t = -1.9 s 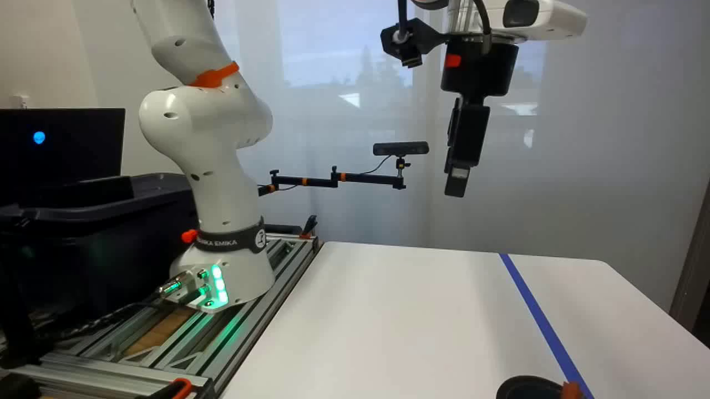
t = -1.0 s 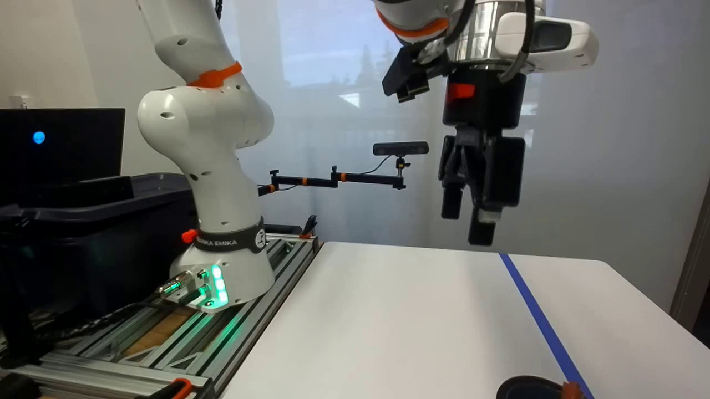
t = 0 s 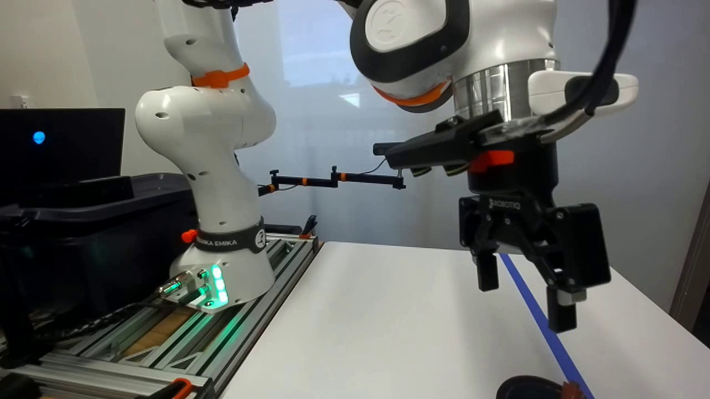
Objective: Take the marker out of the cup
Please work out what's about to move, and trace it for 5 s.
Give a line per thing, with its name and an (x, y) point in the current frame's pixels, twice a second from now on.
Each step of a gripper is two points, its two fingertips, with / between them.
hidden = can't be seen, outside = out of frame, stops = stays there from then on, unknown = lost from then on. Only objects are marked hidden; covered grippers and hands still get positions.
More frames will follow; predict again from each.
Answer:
dark cup: (536, 392) (536, 392) (536, 392) hidden (536, 392) (536, 392) (539, 391) (545, 389) stops
gripper: (560, 328)/(490, 292) (591, 336)/(512, 298) (588, 368)/(500, 315) outside/(495, 385) outside/(530, 388) outside outside outside outside/(556, 398) outside/(544, 395) outside

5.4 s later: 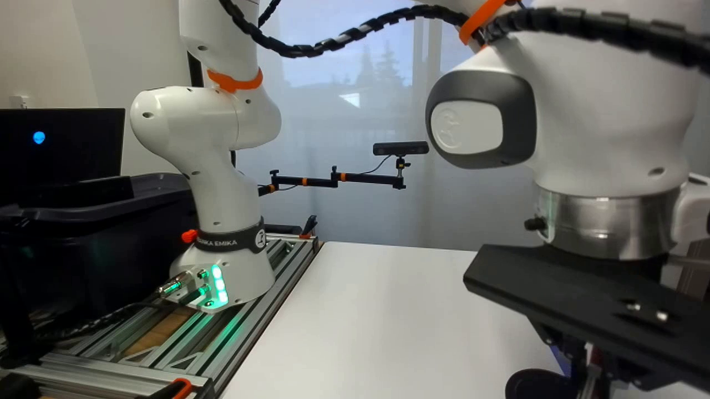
brown and white marker: (590, 388) (577, 335) (564, 283) (552, 319) (542, 343) (532, 342) (524, 337) (525, 338) (534, 339) (543, 341) (566, 342)
gripper: (602, 396)/(580, 384) (629, 284)/(608, 281) (569, 274)/(554, 273) (549, 309)/(536, 308) (545, 332)/(533, 331) (534, 337)/(522, 336) (525, 328)/(514, 327) (519, 324)/(508, 323) (518, 324)/(504, 324) (558, 320)/(508, 314) (604, 283)/(529, 270)

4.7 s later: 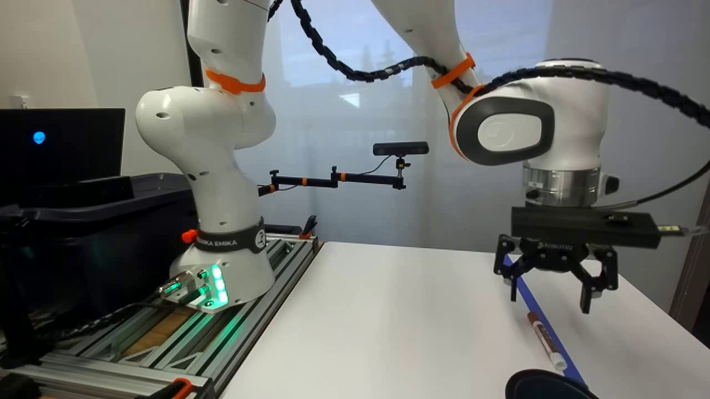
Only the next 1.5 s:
brown and white marker: (546, 341) (575, 343) (604, 346) (623, 348)
gripper: (581, 310)/(516, 300) (598, 269)/(525, 254) (582, 251)/(517, 235) (582, 251)/(517, 235)

